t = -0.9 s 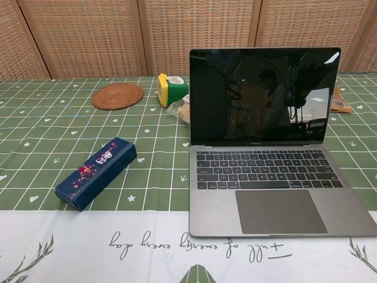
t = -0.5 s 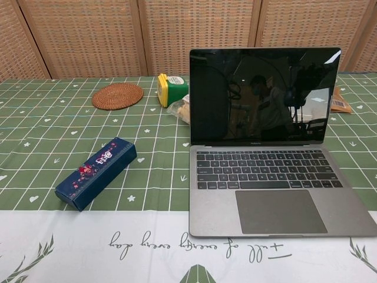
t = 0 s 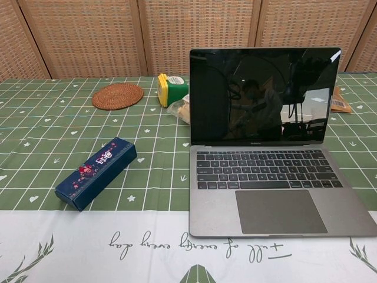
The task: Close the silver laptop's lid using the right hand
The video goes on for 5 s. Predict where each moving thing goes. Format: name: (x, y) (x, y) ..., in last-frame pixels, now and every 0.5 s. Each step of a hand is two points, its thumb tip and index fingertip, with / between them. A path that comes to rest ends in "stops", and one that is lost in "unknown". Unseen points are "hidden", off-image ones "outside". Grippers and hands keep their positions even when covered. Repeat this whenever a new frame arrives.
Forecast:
silver laptop: (270, 145) (270, 145) (270, 145) (270, 145) (272, 146) (275, 149) (277, 152) (278, 157) (279, 168) (279, 180) (279, 189)
right robot hand: outside (373, 22)/(329, 8) (328, 25)/(294, 18) (306, 39)/(279, 40) (300, 38)/(287, 49) (304, 39)/(298, 55) (312, 43)/(307, 61) (318, 56)/(315, 73) (323, 76)/(323, 94) (327, 98)/(329, 116) (329, 115)/(333, 134)

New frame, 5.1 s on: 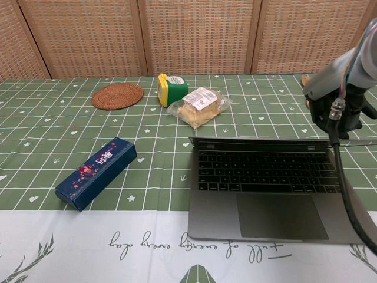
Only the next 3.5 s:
right robot hand: (330, 119)/(333, 137) (329, 133)/(334, 151) (330, 146)/(335, 164) (331, 158)/(336, 176) (332, 170)/(337, 187) (334, 178)/(339, 195) (335, 176)/(334, 187) (325, 160)/(304, 152)

